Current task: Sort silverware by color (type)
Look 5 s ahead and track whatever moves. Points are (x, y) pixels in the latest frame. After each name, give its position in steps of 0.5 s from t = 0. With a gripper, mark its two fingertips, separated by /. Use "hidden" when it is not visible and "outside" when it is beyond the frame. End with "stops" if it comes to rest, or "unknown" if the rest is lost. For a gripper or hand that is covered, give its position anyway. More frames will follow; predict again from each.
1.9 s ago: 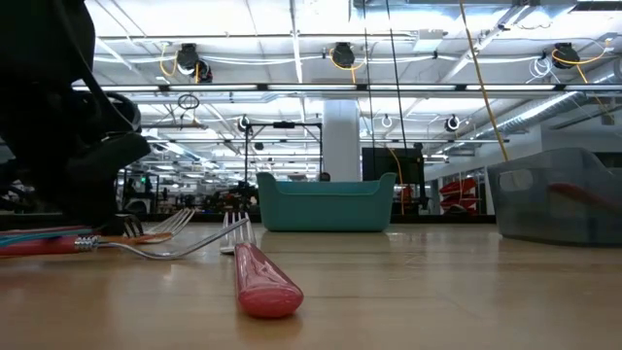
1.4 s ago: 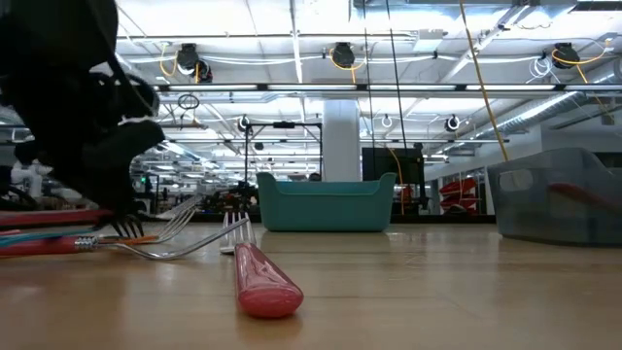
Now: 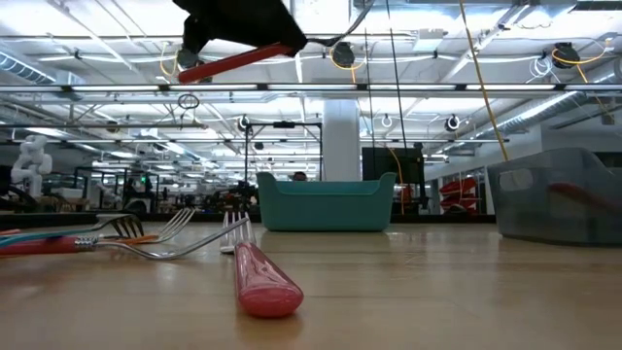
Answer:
red-handled fork: (270, 52) (305, 48) (323, 43) (319, 35) (321, 22) (335, 3) (338, 9) (337, 8) (382, 20) (452, 48) (519, 82)
robot's left gripper: (303, 50)/(307, 45) (357, 38)/(361, 32) (359, 42)/(363, 37) (359, 25)/(363, 18) (369, 6)/outside outside outside outside outside outside outside
robot's right gripper: outside outside outside outside outside outside outside outside outside outside (582, 18)/(566, 29)

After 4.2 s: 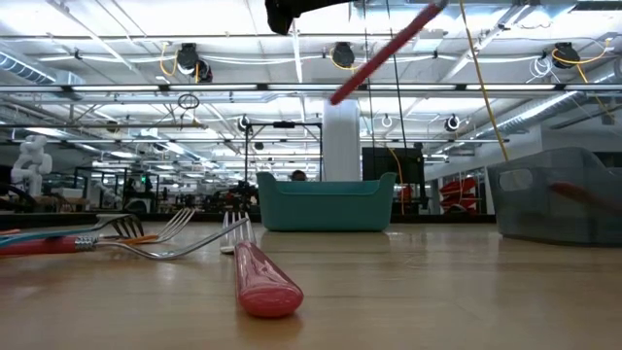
red-handled fork: (412, 28) (479, 62) (546, 95) (555, 99) (562, 89) (575, 95) (584, 131) (588, 209) (588, 227) stops
robot's left gripper: outside outside outside outside outside outside outside outside (383, 21)/outside (341, 86)/(361, 59) (242, 142)/(265, 134)
robot's right gripper: outside outside (581, 37)/(567, 46) (606, 45)/(589, 55) (603, 27)/(586, 39) (610, 40)/(595, 50) (612, 76)/(595, 84) outside/(616, 121) outside/(584, 55) outside/(566, 32) outside/(576, 29)

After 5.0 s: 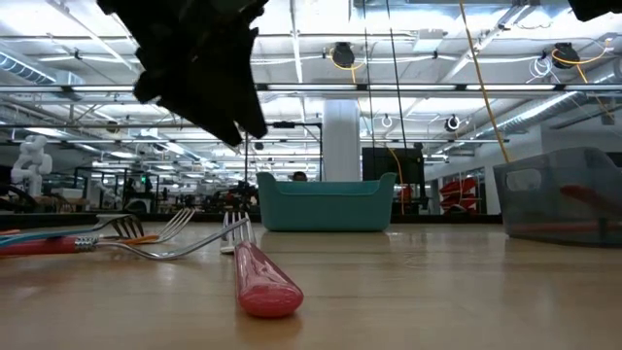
teal-handled fork: (55, 233) (55, 233) (55, 233) (55, 233) (61, 235) (69, 236) (89, 245) (114, 260) (129, 269) stops
orange plastic utensil: (80, 242) (80, 242) (80, 242) (80, 242) (80, 242) (80, 242) (86, 243) (97, 246) (103, 247) stops
fork with silver tines: (109, 236) (109, 236) (109, 236) (109, 236) (110, 236) (121, 237) (128, 237) stops
robot's left gripper: (242, 142)/(265, 134) (181, 142)/(208, 137) (73, 181)/(109, 185) (89, 228)/(129, 235) (106, 225)/(142, 233) (122, 236)/(138, 241) (141, 247)/(155, 252) (183, 205)/(196, 207) (194, 199)/(207, 201) (184, 188)/(203, 201) (182, 194)/(201, 207)
robot's right gripper: outside/(576, 29) outside/(597, 14) outside outside/(557, 6) outside/(557, 6) outside/(557, 6) outside/(556, 6) outside/(556, 7) outside/(556, 7) outside/(556, 8) outside/(556, 15)

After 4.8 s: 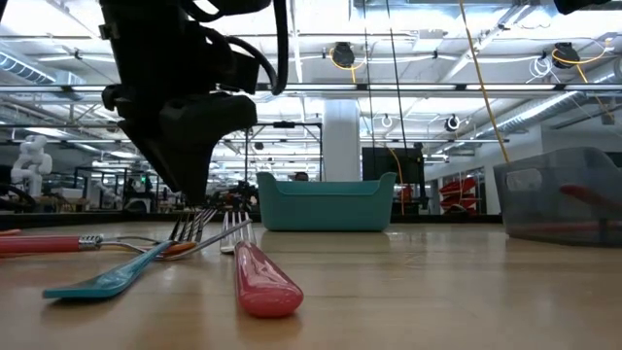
teal-handled fork: (129, 269) (135, 268) (141, 267) (147, 265) (150, 256) (154, 247) (157, 238) (206, 195) (255, 152) (309, 66) (348, 60)
glossy pinkish-red-handled fork: (259, 271) (259, 271) (259, 271) (259, 271) (259, 271) (259, 271) (259, 271) (277, 270) (295, 269) stops
robot's left gripper: (181, 191)/(200, 205) (193, 197)/(212, 211) (194, 205)/(191, 222) (200, 216)/(198, 227) (195, 225)/(193, 228) (180, 205)/(180, 205) (192, 144)/(192, 144) (205, 83)/(205, 83) (219, 38)/(219, 38) outside outside
robot's right gripper: outside/(556, 13) outside/(556, 15) outside/(556, 14) outside/(557, 14) outside/(565, 13) outside/(562, 13) outside/(545, 14) (565, 35)/(508, 52) (483, 53)/(449, 67) (465, 64)/(438, 75) (451, 45)/(431, 48)

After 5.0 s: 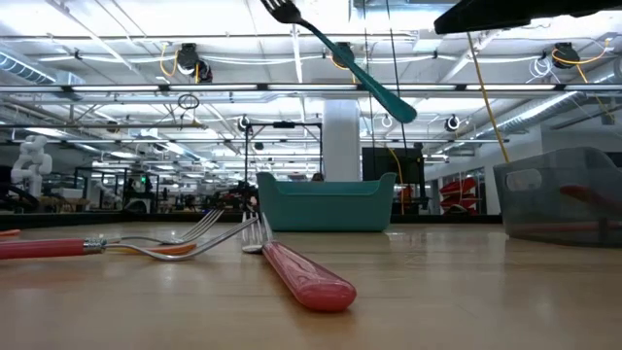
teal-handled fork: (348, 60) (377, 54) (406, 47) (434, 40) (471, 33) (520, 48) (524, 51) (520, 42) (510, 34) hidden hidden
robot's right gripper: (451, 45)/(431, 48) (419, 62)/(420, 58) (412, 100)/(413, 97) (432, 100)/(432, 100) (479, 97)/(479, 97) (542, 116)/(541, 116) (548, 118)/(548, 118) (543, 110)/(543, 110) (532, 106)/(532, 107) (518, 85)/(505, 92) (465, 26)/(459, 43)

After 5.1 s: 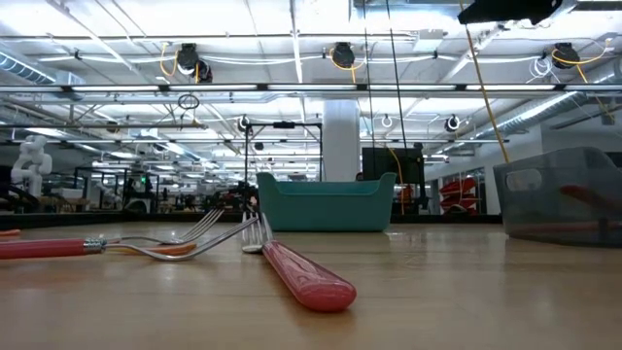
robot's right gripper: (463, 12)/(455, 34) outside outside outside outside outside outside outside outside outside outside

